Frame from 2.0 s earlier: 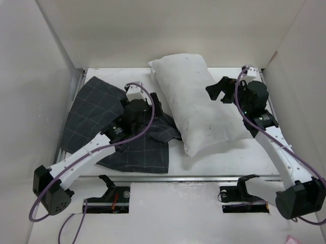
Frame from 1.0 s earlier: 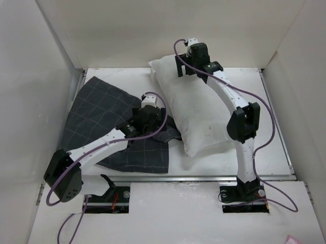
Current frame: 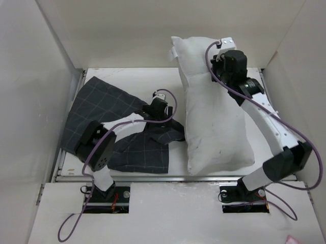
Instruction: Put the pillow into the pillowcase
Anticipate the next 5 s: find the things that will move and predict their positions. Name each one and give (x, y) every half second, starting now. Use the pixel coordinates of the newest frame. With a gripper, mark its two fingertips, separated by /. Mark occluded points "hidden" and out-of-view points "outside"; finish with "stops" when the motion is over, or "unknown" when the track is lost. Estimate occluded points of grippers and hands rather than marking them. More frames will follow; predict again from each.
white pillow: (214, 107) (222, 118) (222, 126) (222, 126) (222, 127) (222, 128) (220, 131) (221, 131) (229, 121) stops
dark checked pillowcase: (117, 130) (117, 130) (120, 129) (120, 129) (121, 127) (125, 123) (128, 116) stops
robot's left gripper: (152, 121)/(170, 123) (162, 119)/(165, 119) (164, 92)/(165, 92) (151, 98)/(167, 99) (156, 112)/(172, 115) (165, 106)/(166, 106) (147, 85)/(158, 83) (132, 83)/(150, 79) (171, 105)/(187, 109) (178, 107)/(194, 109) (180, 113)/(186, 113)
robot's right gripper: (212, 69)/(212, 69) (222, 81)/(222, 81) (222, 90)/(222, 90) (223, 92)/(223, 92) (221, 91)/(221, 91) (222, 91)/(222, 91) (218, 92)/(218, 92) (217, 93)/(217, 93) (236, 85)/(236, 85) (237, 88)/(237, 88) (237, 88)/(237, 88)

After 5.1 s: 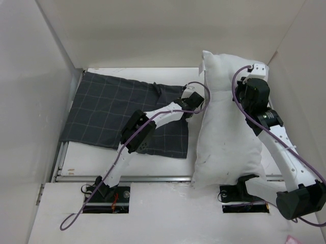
white pillow: (231, 120) (229, 122) (223, 133) (216, 139) (213, 140) (210, 142) (207, 146) (202, 150) (201, 148) stops
dark checked pillowcase: (128, 115) (128, 114) (127, 111) (124, 110) (122, 110) (120, 110) (115, 111) (111, 113) stops
robot's left gripper: (181, 113)/(183, 113) (179, 105)/(180, 105) (166, 87)/(167, 87) (155, 75)/(156, 75) (158, 81)/(159, 81) (163, 86)/(165, 87) (166, 80)/(167, 80) (162, 84)/(163, 84) (159, 85)/(160, 85) (158, 85)/(159, 85) (161, 77)/(162, 77)
robot's right gripper: (238, 88)/(238, 88) (232, 89)/(232, 89) (219, 100)/(219, 100) (208, 110)/(208, 110) (189, 115)/(189, 115) (195, 101)/(195, 101) (175, 117)/(175, 117) (166, 121)/(168, 120) (176, 93)/(192, 87) (172, 101)/(172, 101) (173, 100)/(173, 100)

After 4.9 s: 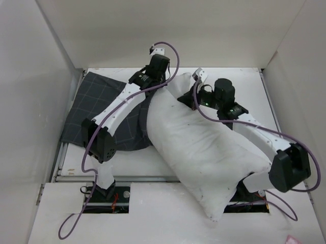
white pillow: (202, 145) (195, 151) (194, 152) (194, 153) (194, 146) (195, 137) (198, 137) (197, 137) (196, 136) (193, 127) (188, 113)
dark checked pillowcase: (111, 112) (109, 110) (110, 112) (110, 114) (120, 107) (134, 96) (134, 96) (134, 96) (134, 96) (126, 97) (117, 106)
robot's left gripper: (159, 80)/(160, 80) (166, 77)/(167, 77) (178, 99)/(179, 99) (180, 86)/(182, 87) (181, 105)/(182, 106) (184, 100)/(202, 108) (147, 107)/(168, 106) (137, 124)/(152, 121) (144, 118)/(145, 117) (152, 116)/(153, 116) (164, 128)/(165, 128)
robot's right gripper: (177, 99)/(177, 99) (159, 109)/(159, 109) (162, 107)/(162, 107) (156, 110)/(156, 110) (173, 88)/(173, 88) (184, 78)/(184, 81) (203, 74)/(214, 77) (165, 125)/(179, 114) (165, 126)/(172, 120) (176, 103)/(176, 103) (172, 98)/(172, 98)

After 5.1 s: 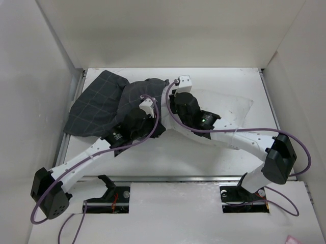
white pillow: (187, 111) (174, 119) (170, 122) (172, 124) (173, 126) (175, 126) (188, 108) (203, 85) (188, 101) (180, 110) (177, 134)
dark checked pillowcase: (116, 107) (108, 117) (105, 124) (106, 127) (106, 128) (107, 127) (124, 103) (145, 72) (131, 89) (118, 106) (115, 123)
robot's left gripper: (165, 129)/(166, 129) (165, 128)/(165, 128) (147, 130)/(165, 129) (131, 106)/(152, 102) (136, 97)/(154, 97) (146, 99)/(147, 99) (164, 63)/(165, 63) (175, 82)/(176, 83) (164, 100)/(165, 100) (161, 124)/(165, 124) (150, 116)/(166, 121)
robot's right gripper: (171, 98)/(171, 98) (163, 105)/(163, 105) (166, 107)/(183, 101) (165, 99)/(184, 93) (174, 95)/(187, 89) (166, 106)/(166, 106) (185, 74)/(185, 74) (179, 95)/(179, 95) (166, 103)/(166, 103) (167, 116)/(177, 105) (174, 96)/(190, 89)

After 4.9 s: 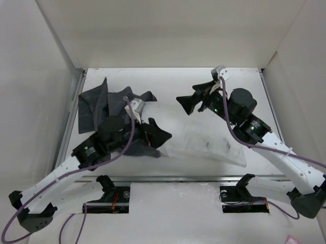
white pillow: (178, 131) (172, 146) (172, 146) (187, 124) (193, 112) (192, 110) (199, 108) (195, 121) (194, 127) (196, 129) (196, 123)
dark checked pillowcase: (116, 118) (113, 139) (113, 139) (128, 121) (136, 112) (136, 111) (143, 100) (149, 99) (151, 100) (149, 101) (148, 97)
robot's left gripper: (157, 128)/(172, 135) (143, 127)/(164, 126) (147, 130)/(148, 130) (166, 90)/(167, 90) (156, 87)/(173, 88) (161, 96)/(162, 96) (184, 77)/(185, 77) (196, 100)/(197, 101) (186, 99)/(187, 100) (177, 90)/(178, 90) (176, 92)/(177, 92)
robot's right gripper: (177, 97)/(191, 87) (177, 115)/(193, 112) (182, 121)/(182, 121) (210, 87)/(210, 87) (198, 85)/(212, 85) (187, 98)/(196, 96) (191, 88)/(191, 88) (180, 102)/(180, 102) (182, 92)/(193, 94) (181, 122)/(196, 114) (179, 117)/(179, 117)

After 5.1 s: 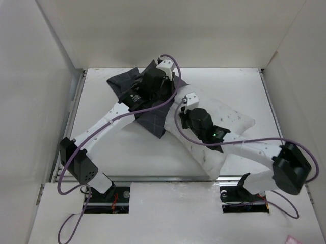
white pillow: (196, 122) (194, 111) (188, 107) (194, 124) (194, 120) (202, 132) (203, 139) (203, 139) (201, 121) (196, 117) (183, 116)
dark checked pillowcase: (148, 97) (151, 76) (177, 62) (180, 81) (186, 84) (205, 86) (208, 90) (206, 91) (206, 74) (211, 74) (218, 86)
robot's left gripper: (176, 92)/(177, 92) (198, 84)/(199, 84) (194, 97)/(195, 98) (203, 107)/(203, 107) (197, 121)/(198, 121) (183, 129)/(194, 133) (179, 126)/(189, 129) (186, 127)/(186, 127) (185, 102)/(186, 102) (180, 97)/(181, 97) (169, 94)/(170, 94)
robot's right gripper: (180, 113)/(180, 113) (182, 90)/(182, 90) (180, 96)/(180, 96) (185, 106)/(185, 106) (182, 105)/(184, 107) (194, 100)/(208, 106) (192, 115)/(207, 118) (188, 110)/(203, 113) (187, 99)/(202, 103) (189, 91)/(205, 96) (200, 122)/(200, 122)

